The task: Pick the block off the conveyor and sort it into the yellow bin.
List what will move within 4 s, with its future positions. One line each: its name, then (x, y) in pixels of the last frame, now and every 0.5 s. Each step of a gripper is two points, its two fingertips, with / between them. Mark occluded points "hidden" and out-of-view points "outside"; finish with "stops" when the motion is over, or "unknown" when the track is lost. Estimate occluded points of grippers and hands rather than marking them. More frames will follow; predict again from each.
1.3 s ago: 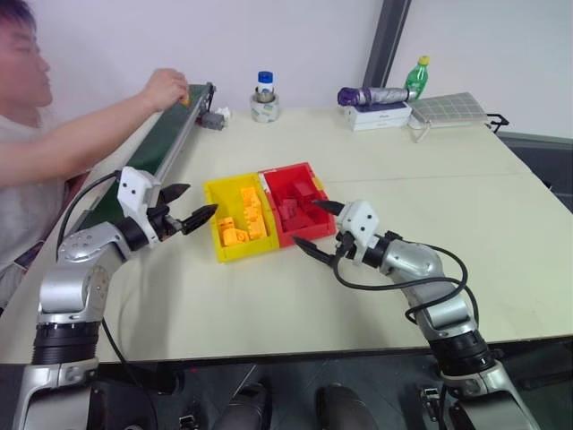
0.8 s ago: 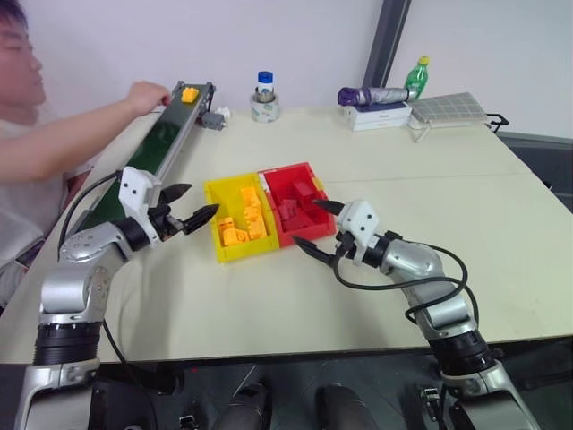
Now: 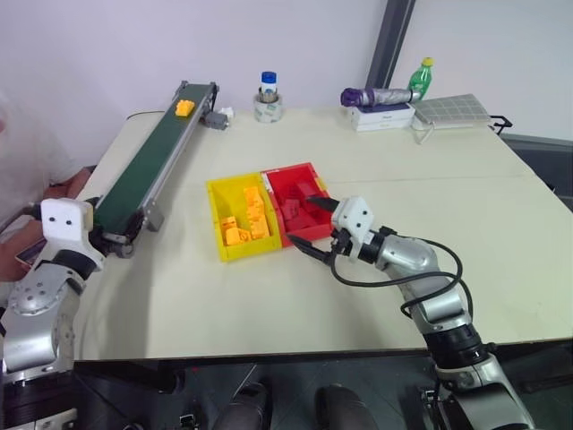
yellow toy block: (184, 108) (176, 118) (169, 129) (162, 140) (154, 153) (143, 168) (132, 184) (125, 188) (167, 165)
left gripper: (99, 197)/(141, 212) (86, 197)/(132, 208) (82, 198)/(129, 204) (81, 183)/(128, 190) (93, 176)/(135, 185) (100, 175)/(139, 182) (109, 179)/(145, 184) (113, 183)/(142, 185) (157, 161)/(182, 162)

